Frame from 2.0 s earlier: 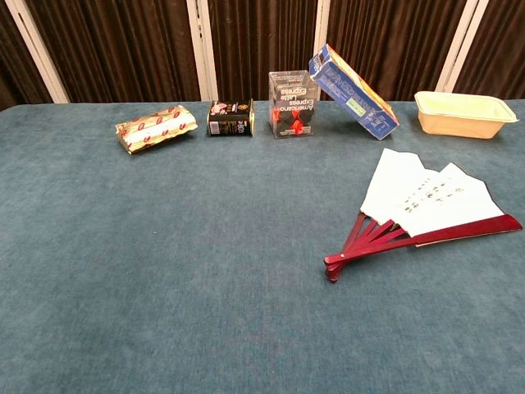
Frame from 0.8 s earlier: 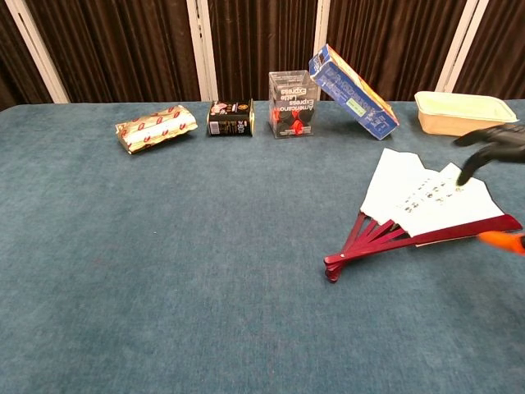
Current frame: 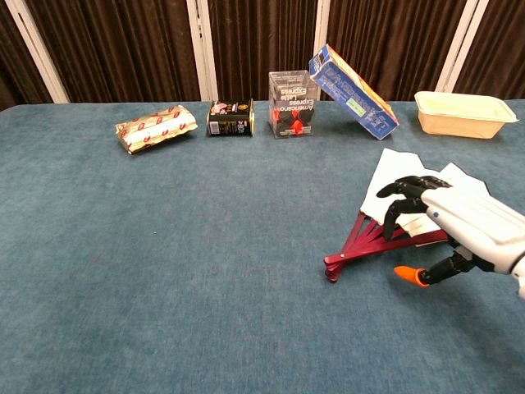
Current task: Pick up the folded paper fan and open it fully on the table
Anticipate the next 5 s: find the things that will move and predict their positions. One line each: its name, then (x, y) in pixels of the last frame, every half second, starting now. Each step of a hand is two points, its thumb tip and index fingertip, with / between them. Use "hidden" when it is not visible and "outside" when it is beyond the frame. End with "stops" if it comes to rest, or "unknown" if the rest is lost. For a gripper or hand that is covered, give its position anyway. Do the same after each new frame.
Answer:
white paper fan with red ribs: (422, 209) (422, 209) (422, 209) (422, 209) (416, 195) (404, 154) (392, 97) (377, 90) (361, 84) (328, 73) (308, 69)
left robot hand: outside outside outside outside outside outside outside outside (43, 66)/(74, 0) (113, 76)/(146, 20) (184, 95)/(211, 50)
right robot hand: (395, 269)/(387, 240) (392, 257)/(388, 231) (386, 255)/(388, 235) (384, 254)/(387, 239) (375, 220)/(381, 208) (366, 134)/(376, 126) (369, 41)/(379, 31) (345, 22)/(358, 13) (328, 7)/(341, 2) (310, 0)/(323, 0) outside

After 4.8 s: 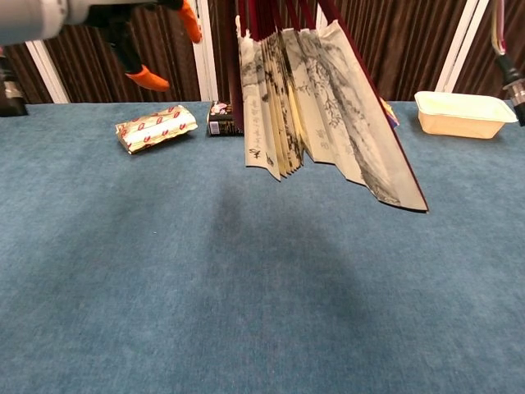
white paper fan with red ribs: (310, 72) (306, 65) (296, 76) (301, 73) (318, 49) (331, 47) (340, 78) (349, 112) (356, 137) (357, 160) (382, 209)
left robot hand: (168, 86)/(198, 41) (208, 109)/(231, 64) (220, 116)/(235, 92) (198, 106)/(210, 89) (158, 65)/(160, 51) (135, 46)/(131, 32) (140, 65)/(136, 50) (148, 94)/(144, 81) (142, 117)/(137, 105) (122, 133)/(117, 121) (84, 164)/(126, 112)
right robot hand: outside outside outside (289, 0)/(303, 0) (342, 10)/(354, 3) (384, 29)/(396, 18) (405, 65)/(417, 54) (418, 105)/(431, 95) (428, 139)/(443, 130) (436, 174)/(453, 165) (474, 250)/(487, 234)

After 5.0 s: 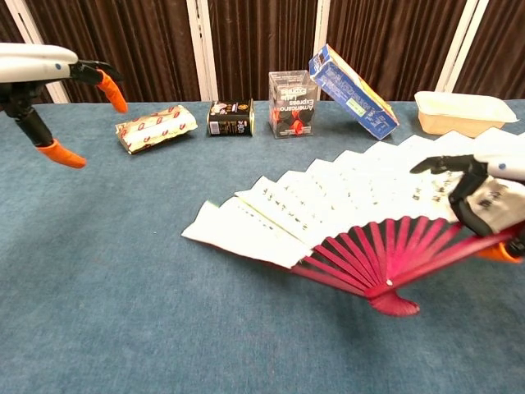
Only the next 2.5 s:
white paper fan with red ribs: (382, 209) (423, 231) (454, 245) (463, 238) (470, 223) (475, 247)
left robot hand: (84, 164)/(126, 112) (42, 159)/(91, 88) (10, 154)/(55, 76) (0, 146)/(37, 66) (0, 134)/(33, 54) (0, 127)/(31, 47)
right robot hand: (474, 250)/(487, 234) (510, 262)/(514, 246) (523, 268)/(523, 252) (523, 243)/(523, 226) (523, 213)/(523, 195) (523, 206)/(523, 174)

